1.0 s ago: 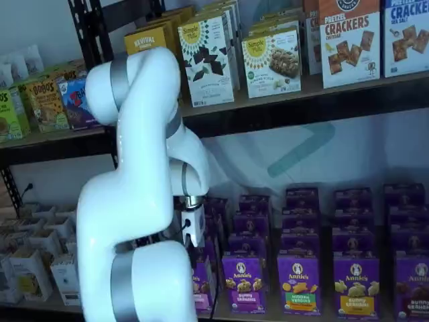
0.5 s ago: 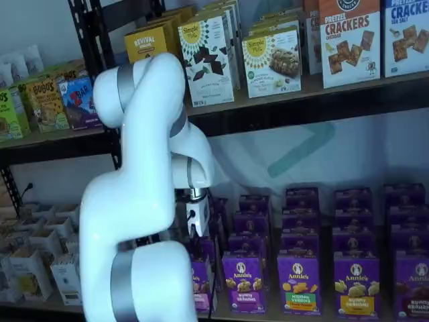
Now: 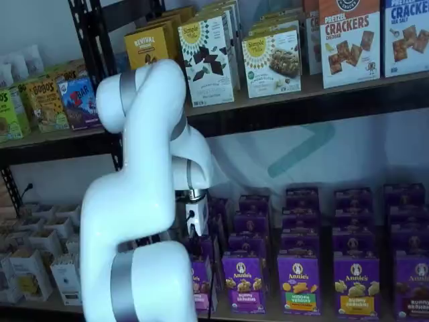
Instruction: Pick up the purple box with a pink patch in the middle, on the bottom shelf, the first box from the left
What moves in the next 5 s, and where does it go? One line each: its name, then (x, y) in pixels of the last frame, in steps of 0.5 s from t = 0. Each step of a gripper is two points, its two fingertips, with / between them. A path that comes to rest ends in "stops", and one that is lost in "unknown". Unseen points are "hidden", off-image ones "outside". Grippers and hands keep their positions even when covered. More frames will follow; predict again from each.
gripper: (198, 252)/(205, 233) (199, 256)/(206, 236) (199, 262)/(206, 242) (198, 266)/(205, 246) (198, 272)/(205, 252) (199, 277)/(206, 257) (199, 278)/(205, 259) (199, 277)/(204, 263) (199, 277)/(204, 263) (201, 275)/(204, 266) (202, 274)/(204, 267)

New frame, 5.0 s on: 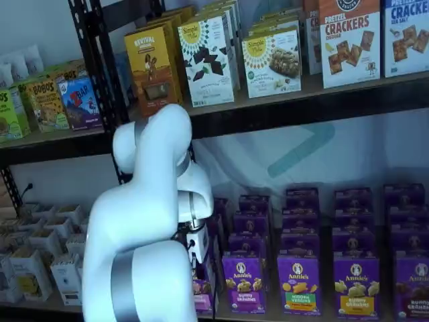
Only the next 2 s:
purple box with pink patch: (196, 284) (198, 285) (199, 286) (200, 278) (202, 271)
gripper: (202, 274)/(204, 267) (202, 275)/(205, 268) (202, 276)/(204, 267) (205, 264)/(207, 255) (205, 258)/(208, 249)

